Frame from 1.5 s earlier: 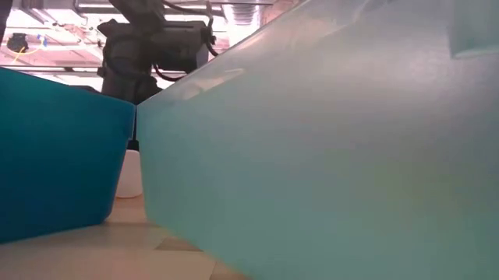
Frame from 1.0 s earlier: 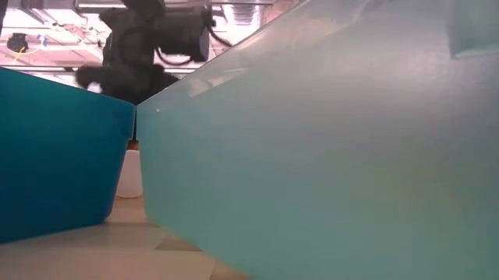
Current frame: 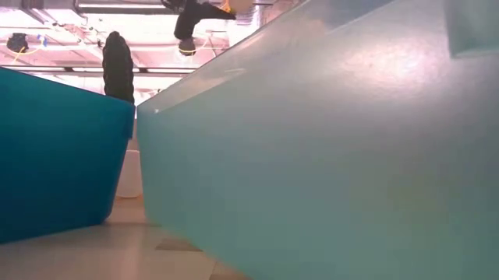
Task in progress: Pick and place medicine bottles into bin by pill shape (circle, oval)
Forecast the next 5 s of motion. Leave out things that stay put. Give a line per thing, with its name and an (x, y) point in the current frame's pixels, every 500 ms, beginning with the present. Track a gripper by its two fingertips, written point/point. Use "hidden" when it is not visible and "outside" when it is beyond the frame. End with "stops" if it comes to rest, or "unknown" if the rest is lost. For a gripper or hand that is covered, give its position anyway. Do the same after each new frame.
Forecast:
amber medicine bottle with white cap: (239, 2) (250, 5) (260, 8) (266, 8) (267, 7) (267, 6) (267, 6) (266, 9) (271, 13) hidden hidden
left gripper: (236, 17)/(243, 0) (249, 21)/(250, 2) (261, 24)/(257, 4) (267, 25)/(261, 5) (267, 25)/(261, 5) (267, 25)/(261, 5) (267, 25)/(261, 5) (261, 31)/(259, 9) (251, 36)/(255, 14) (241, 36)/(247, 14) (230, 36)/(237, 14)
right gripper: outside outside (281, 5)/(285, 0) (275, 9)/(279, 0) (267, 15)/(272, 0) (264, 16)/(269, 0) (264, 16)/(267, 0) (265, 16)/(268, 0) (275, 19)/(278, 1) (298, 31)/(302, 11) (307, 60)/(316, 44)

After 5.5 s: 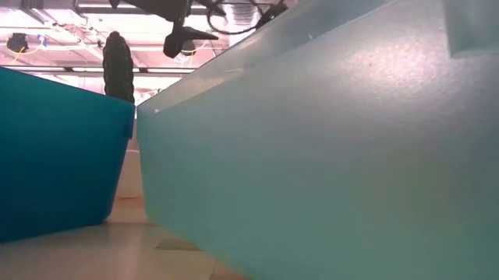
amber medicine bottle with white label: (130, 169) (130, 169) (130, 169) (130, 169) (130, 169) (130, 169) (130, 169) (130, 169) (135, 168) (141, 164) (149, 147)
left gripper: (219, 38)/(226, 16) (214, 44)/(223, 21) (209, 44)/(216, 18) (203, 43)/(207, 13) (172, 50)/(153, 25) (161, 95)/(110, 79) (164, 132)/(97, 125) (164, 147)/(97, 142) (163, 161)/(101, 159) (160, 178)/(111, 179) (163, 169)/(135, 168)
right gripper: (300, 97)/(320, 89) (277, 133)/(303, 128) (276, 128)/(307, 124) (281, 113)/(316, 109) (309, 52)/(339, 42) (315, 34)/(339, 13) (321, 31)/(339, 8) stops

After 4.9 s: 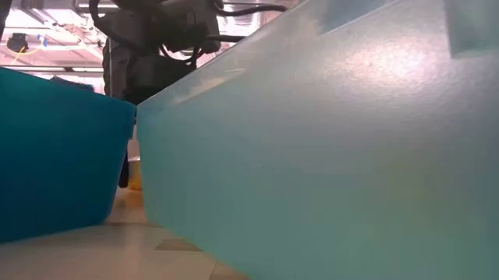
amber medicine bottle with white label: (139, 162) (192, 86) (234, 25) (237, 24) (238, 22) (238, 22) (234, 26) (217, 42) (200, 59) hidden hidden
left gripper: (154, 185)/(122, 186) (195, 105)/(188, 98) (228, 40)/(241, 27) (230, 39)/(243, 26) (231, 37)/(244, 25) (231, 38)/(244, 26) (223, 42)/(235, 28) (192, 42)/(203, 27) (161, 41)/(172, 26) stops
right gripper: (321, 31)/(339, 8) (312, 22)/(322, 3) (297, 15)/(297, 0) (266, 13)/(250, 1) (255, 24)/(243, 1) (252, 26)/(239, 4) (248, 28)/(235, 9) (231, 45)/(220, 26) (214, 62)/(204, 43) (201, 117)/(216, 111) (196, 135)/(228, 131)

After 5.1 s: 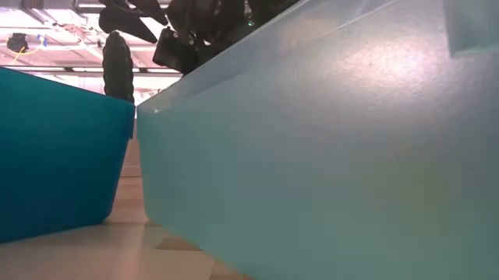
left gripper: (158, 44)/(168, 25) (155, 50)/(165, 32) (157, 81)/(166, 65) (162, 118)/(180, 112) (158, 158)/(182, 155) (158, 159)/(184, 156) (134, 74)/(166, 66) outside outside outside outside
right gripper: (195, 136)/(230, 132) (187, 89)/(218, 86) outside outside outside outside outside outside outside outside outside

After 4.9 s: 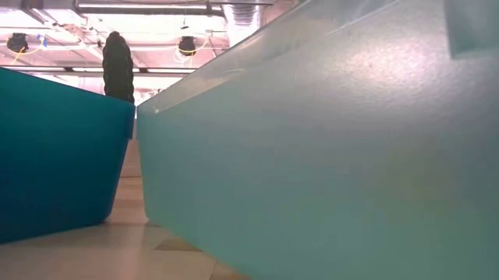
left gripper: outside outside outside outside outside outside (167, 95)/(185, 92) (198, 143)/(225, 139) (191, 157)/(220, 154) (185, 172)/(215, 170) (183, 150)/(214, 147)

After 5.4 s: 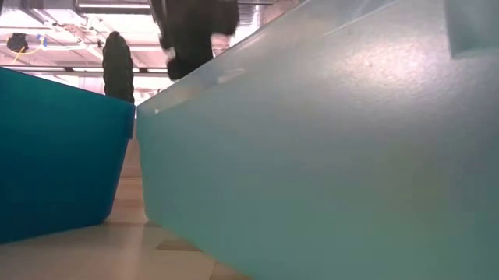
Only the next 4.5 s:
amber medicine bottle: hidden (159, 180) (158, 180) (157, 180) (159, 180) (149, 181) stops
left gripper: (183, 124)/(214, 121) (108, 39)/(148, 50) (101, 47)/(146, 53) (140, 118)/(187, 106) (148, 152)/(201, 142) (152, 169)/(203, 163) (154, 167)/(204, 162) (148, 134)/(203, 124) (121, 145)/(193, 139) (117, 173)/(181, 170)

